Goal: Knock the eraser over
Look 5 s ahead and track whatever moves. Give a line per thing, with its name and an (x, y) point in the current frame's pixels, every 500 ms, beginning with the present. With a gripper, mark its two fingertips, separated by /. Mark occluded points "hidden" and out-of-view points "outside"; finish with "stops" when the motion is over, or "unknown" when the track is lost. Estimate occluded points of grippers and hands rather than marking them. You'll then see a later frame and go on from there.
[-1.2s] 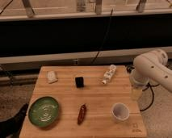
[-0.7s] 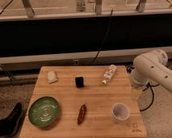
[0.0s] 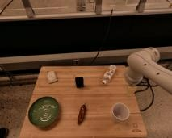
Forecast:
robot's right gripper: (128, 96)/(123, 77) (123, 95)/(118, 77) (119, 94)/(113, 76) (116, 93)/(110, 76) (113, 93)/(107, 76) (111, 93)/(104, 76) (108, 93)/(101, 77) (105, 93)/(98, 77) (103, 94)/(96, 78) (101, 94)/(93, 78) (99, 93)/(91, 78)

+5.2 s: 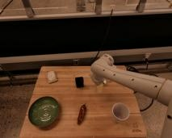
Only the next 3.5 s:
black eraser: (80, 82) (80, 82) (80, 82) (80, 82) (80, 82) (79, 82) (80, 83) (84, 90)
robot's right gripper: (98, 92)/(90, 77) (96, 91)/(88, 77) (94, 90)/(87, 76) (93, 89)/(86, 76) (89, 84)/(86, 78) (85, 80)/(84, 79) (82, 80)/(82, 79) (81, 80)/(80, 79)

